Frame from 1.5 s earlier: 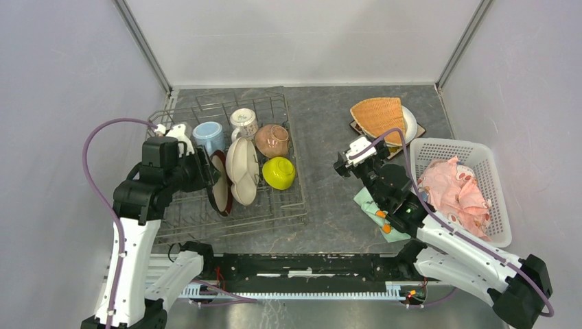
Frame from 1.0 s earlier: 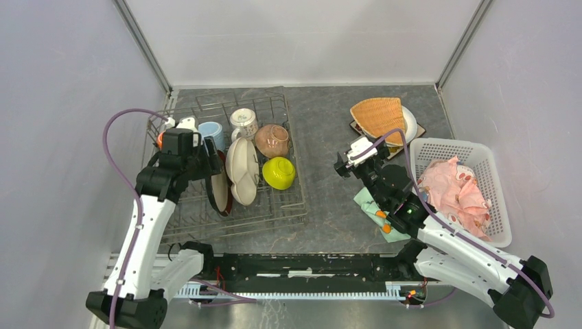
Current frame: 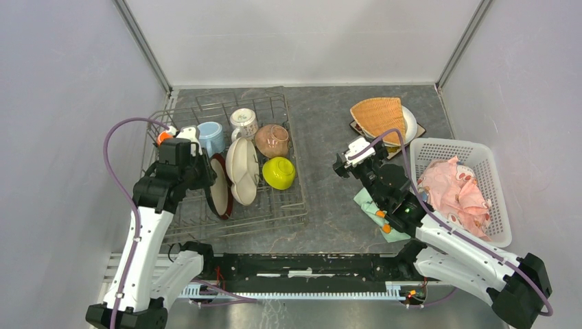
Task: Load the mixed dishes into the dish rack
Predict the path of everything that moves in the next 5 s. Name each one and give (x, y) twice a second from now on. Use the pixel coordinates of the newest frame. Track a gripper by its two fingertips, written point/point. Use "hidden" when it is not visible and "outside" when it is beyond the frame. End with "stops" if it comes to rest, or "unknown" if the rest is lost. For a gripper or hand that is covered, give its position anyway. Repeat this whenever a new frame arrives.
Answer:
cream divided dish: (242, 171) (242, 171) (242, 171) (242, 171) (242, 171) (242, 171) (242, 171) (242, 170) (243, 170) (250, 168) (258, 166)
robot's left gripper: (209, 177)/(216, 175) (210, 179)/(217, 178) (214, 179)/(221, 177) (215, 182)/(224, 180) (208, 177)/(226, 172) (210, 180)/(223, 176) (200, 177)/(219, 172) (215, 149)/(235, 145) (230, 150)/(243, 148) (240, 149)/(248, 148) (244, 161)/(250, 161)
robot's right gripper: (338, 153)/(364, 136) (339, 153)/(364, 137) (339, 153)/(364, 137) (338, 153)/(364, 137) (338, 154)/(364, 137) (338, 154)/(363, 138) (336, 155)/(361, 139) (335, 157)/(360, 141) (335, 158)/(360, 141) (334, 158)/(359, 141) (305, 137)/(323, 126)

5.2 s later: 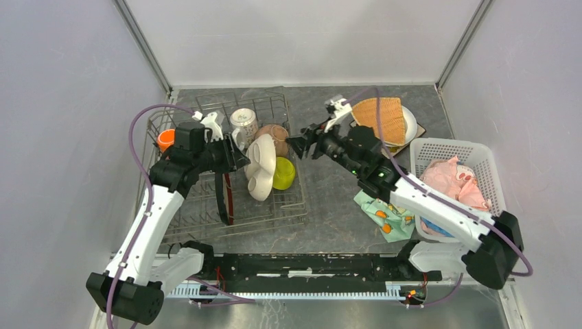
cream divided dish: (261, 167) (261, 169) (260, 170) (256, 171) (252, 170) (250, 175) (248, 177) (247, 177) (245, 177) stops
robot's left gripper: (241, 162)/(249, 161) (225, 155)/(236, 153) (216, 163)/(227, 161) (217, 167)/(226, 166) (217, 168)/(226, 166) (217, 167)/(226, 165) (214, 168)/(226, 165) (210, 156)/(224, 153) (216, 154)/(226, 152) stops
robot's right gripper: (286, 138)/(301, 130) (255, 140)/(270, 134) (256, 142)/(275, 136) (255, 148)/(272, 142) (250, 153)/(255, 152) (250, 174)/(250, 174) (242, 167)/(242, 167) (243, 162)/(243, 162) (242, 163)/(243, 163) (229, 165)/(236, 162) (227, 170)/(235, 166)

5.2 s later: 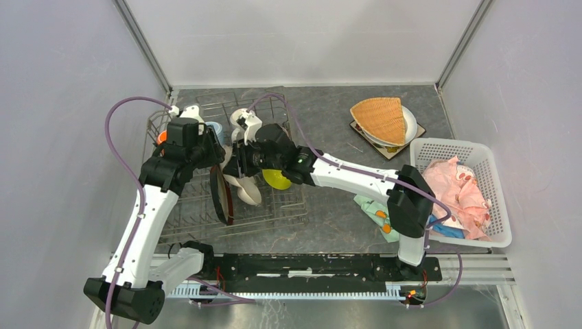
cream divided dish: (241, 177) (242, 178) (243, 178) (244, 179) (245, 179) (246, 180) (247, 180) (248, 181) stops
robot's left gripper: (212, 154)/(223, 151) (209, 154)/(222, 151) (207, 146)/(219, 143) (213, 151)/(223, 149) (216, 149)/(225, 147) (212, 149)/(222, 146) (211, 146)/(222, 143) (208, 137)/(222, 134) (212, 137)/(228, 134) (214, 139)/(231, 135) (216, 145)/(227, 143)
robot's right gripper: (225, 169)/(231, 166) (232, 168)/(232, 168) (236, 159)/(236, 159) (235, 156)/(235, 156) (233, 156)/(233, 156) (231, 156)/(231, 156) (232, 156)/(232, 156) (231, 154)/(231, 154) (227, 157)/(227, 157) (231, 161)/(231, 161) (237, 167)/(237, 167)

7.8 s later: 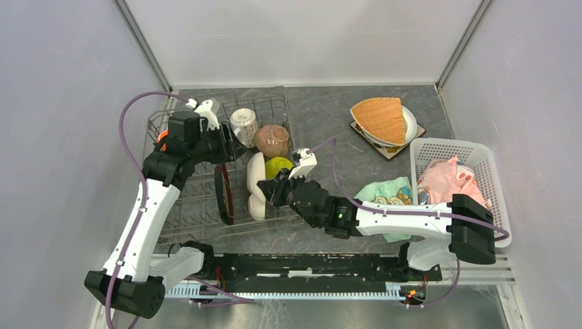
robot's left gripper: (235, 151)/(247, 149) (241, 155)/(256, 154) (235, 156)/(249, 155) (240, 159)/(253, 158) (240, 162)/(253, 162) (237, 159)/(250, 159) (226, 154)/(242, 153) (201, 163)/(218, 160) (206, 165)/(219, 163) (206, 165)/(220, 163) (210, 170)/(223, 168)
robot's right gripper: (259, 181)/(263, 180) (251, 183)/(253, 182) (245, 187)/(251, 184) (246, 193)/(259, 184) (254, 189)/(269, 178) (255, 187)/(271, 175) (267, 163)/(283, 151) (257, 175)/(277, 162) (257, 174)/(279, 162) (250, 177)/(269, 167) (259, 174)/(280, 164)

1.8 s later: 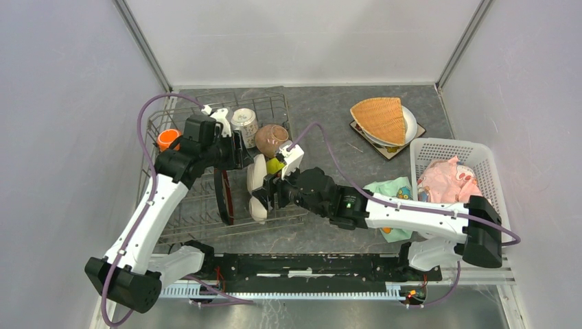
robot's left gripper: (240, 161)/(253, 161) (238, 162)/(252, 162) (231, 155)/(247, 154) (204, 159)/(221, 156) (205, 165)/(219, 163) (206, 165)/(219, 163) (209, 167)/(222, 165) (209, 170)/(223, 168) (210, 171)/(223, 169) stops
robot's right gripper: (253, 191)/(268, 180) (254, 189)/(270, 176) (262, 174)/(278, 161) (255, 170)/(274, 158) (258, 173)/(280, 162) (251, 176)/(271, 165) (258, 173)/(280, 163) (259, 174)/(280, 164) (260, 175)/(282, 165) (260, 176)/(280, 166) (247, 184)/(259, 177)

